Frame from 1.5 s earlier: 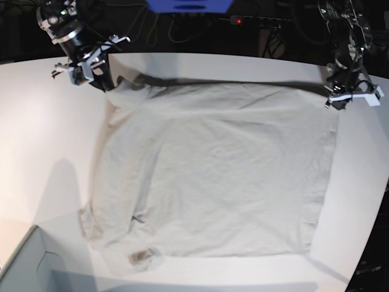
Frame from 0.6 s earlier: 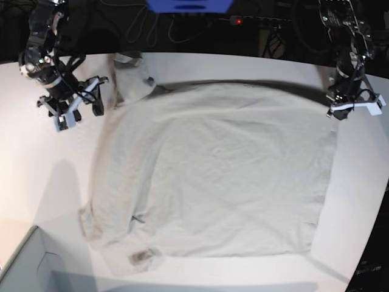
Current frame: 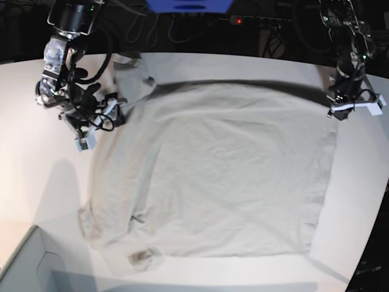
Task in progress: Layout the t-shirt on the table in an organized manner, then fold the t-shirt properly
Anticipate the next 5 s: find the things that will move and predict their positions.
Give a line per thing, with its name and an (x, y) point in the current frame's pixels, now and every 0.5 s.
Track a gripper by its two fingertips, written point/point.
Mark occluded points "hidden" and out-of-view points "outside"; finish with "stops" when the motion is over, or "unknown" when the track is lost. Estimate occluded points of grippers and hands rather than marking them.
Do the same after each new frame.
light grey t-shirt: (209, 169) (215, 171) (220, 173) (224, 175) (224, 175) (224, 173) (222, 172) (221, 171) (219, 170) (214, 169) (211, 169)
robot's left gripper: (341, 117)/(340, 117) (340, 118)/(340, 118) (340, 117)/(340, 117) (340, 118)/(340, 118) (341, 125)/(341, 125) (342, 129)/(341, 129) (342, 131)/(342, 131) (340, 131)/(340, 131) (341, 129)/(341, 129) (340, 129)/(340, 130) (343, 135)/(342, 136)
robot's right gripper: (121, 122)/(103, 126) (117, 134)/(116, 134) (198, 137)/(197, 138) (180, 149)/(164, 162) (166, 114)/(154, 123) (175, 75)/(173, 76) (161, 76)/(146, 89) (145, 138)/(144, 138) (138, 151)/(137, 151) (82, 160)/(82, 160) (68, 171)/(67, 171)

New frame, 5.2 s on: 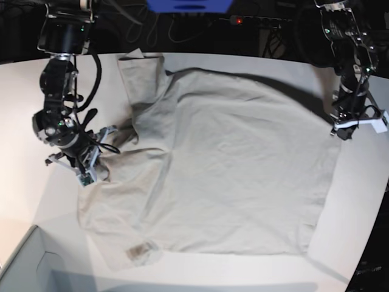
light grey t-shirt: (211, 170) (204, 172) (198, 174) (193, 177) (191, 178) (190, 179) (190, 179) (190, 178) (192, 173) (191, 166) (190, 159)
robot's left gripper: (344, 137)/(344, 137) (351, 140)/(350, 140) (344, 138)/(344, 138) (349, 148)/(348, 149) (356, 176)/(355, 177) (352, 167)/(352, 168) (351, 161)/(351, 161) (351, 159)/(350, 159) (348, 147)/(347, 148) (338, 112)/(337, 112) (344, 101)/(343, 102)
robot's right gripper: (96, 162)/(95, 163) (101, 154)/(100, 154) (53, 154)/(52, 154) (60, 157)/(59, 157) (116, 87)/(99, 93) (148, 71)/(129, 80) (162, 68)/(144, 77) (157, 76)/(156, 76) (105, 89)/(104, 90) (91, 71)/(90, 71) (84, 67)/(83, 67)

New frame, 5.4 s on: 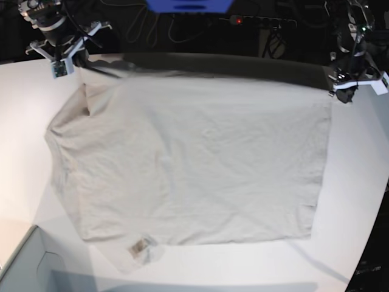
light grey t-shirt: (190, 158) (190, 168) (191, 177) (194, 185) stops
robot's left gripper: (346, 100)/(345, 101) (351, 123)/(351, 123) (355, 158)/(354, 158) (340, 173)/(340, 174) (339, 178)/(338, 178) (340, 181)/(340, 182) (343, 166)/(329, 185) (340, 144)/(326, 163) (331, 145)/(331, 146) (337, 146)/(337, 147) (338, 146)/(337, 147)
robot's right gripper: (83, 63)/(82, 63) (93, 78)/(92, 78) (87, 140)/(85, 140) (83, 159)/(82, 159) (92, 172)/(91, 172) (111, 178)/(111, 178) (98, 182)/(79, 188) (97, 151)/(79, 158) (94, 143)/(76, 150) (94, 145)/(93, 146) (80, 167)/(80, 168)

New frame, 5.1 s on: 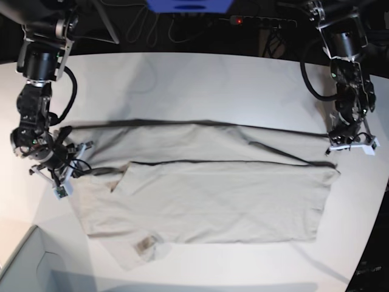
light grey t-shirt: (194, 184) (196, 183) (196, 182) (196, 181) (194, 184) (193, 197) (194, 189) (194, 163) (194, 140) (194, 130) (194, 128)
robot's left gripper: (338, 146)/(337, 147) (342, 144)/(342, 145) (342, 137)/(341, 137) (343, 136)/(342, 137) (342, 132)/(341, 132) (351, 177)/(350, 177) (358, 163)/(357, 164) (348, 115)/(348, 115) (350, 92)/(349, 93) (348, 82)/(348, 82) (348, 74)/(346, 78)
robot's right gripper: (80, 172)/(79, 172) (76, 161)/(73, 162) (69, 156)/(51, 161) (78, 127)/(61, 131) (65, 129)/(63, 130) (48, 183)/(45, 184) (51, 159)/(49, 159) (64, 101)/(61, 102) (66, 75)/(64, 76) (65, 67)/(63, 68) (70, 64)/(60, 67)

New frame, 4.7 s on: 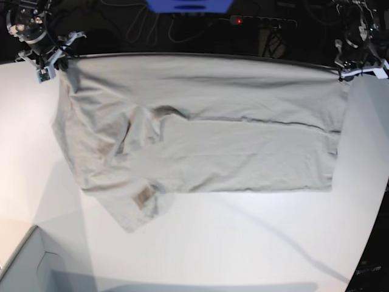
light grey t-shirt: (194, 128) (194, 127) (192, 125) (189, 123) (188, 122) (187, 122) (187, 122) (187, 122) (187, 122) (187, 125) (185, 132)
robot's left gripper: (348, 77)/(347, 78) (349, 69)/(342, 82) (355, 81)/(348, 95) (362, 113)/(355, 127) (361, 131)/(354, 146) (341, 149)/(332, 163) (332, 168)/(323, 182) (331, 169)/(320, 181) (325, 174)/(324, 175) (321, 188)/(321, 188) (311, 207)/(310, 208)
robot's right gripper: (65, 66)/(63, 67) (65, 68)/(54, 71) (59, 66)/(41, 69) (33, 91)/(15, 92) (35, 95)/(17, 96) (43, 110)/(24, 111) (42, 112)/(24, 114) (48, 126)/(29, 128) (68, 179)/(52, 179) (92, 193)/(76, 195) (70, 190)/(54, 189)

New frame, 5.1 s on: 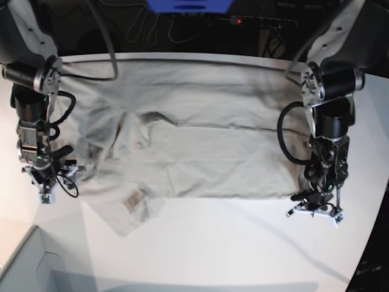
light grey t-shirt: (184, 133) (183, 134) (180, 133) (179, 125) (178, 117) (177, 114) (177, 112) (177, 110) (177, 110) (178, 112) (178, 120)
robot's left gripper: (311, 207)/(310, 207) (313, 194)/(313, 195) (316, 201)/(315, 202) (313, 204)/(313, 205) (328, 170)/(328, 171) (325, 147)/(325, 148) (325, 148)/(324, 149) (325, 149)/(324, 149) (324, 149)/(324, 149) (325, 153)/(325, 153) (321, 178)/(320, 178)
robot's right gripper: (72, 186)/(56, 185) (70, 179)/(69, 179) (59, 182)/(58, 182) (55, 175)/(54, 174) (50, 153)/(48, 153) (44, 126)/(43, 126) (37, 129)/(25, 128) (72, 177)/(58, 177) (89, 180)/(72, 181) (94, 175)/(76, 176) (87, 184)/(86, 185)

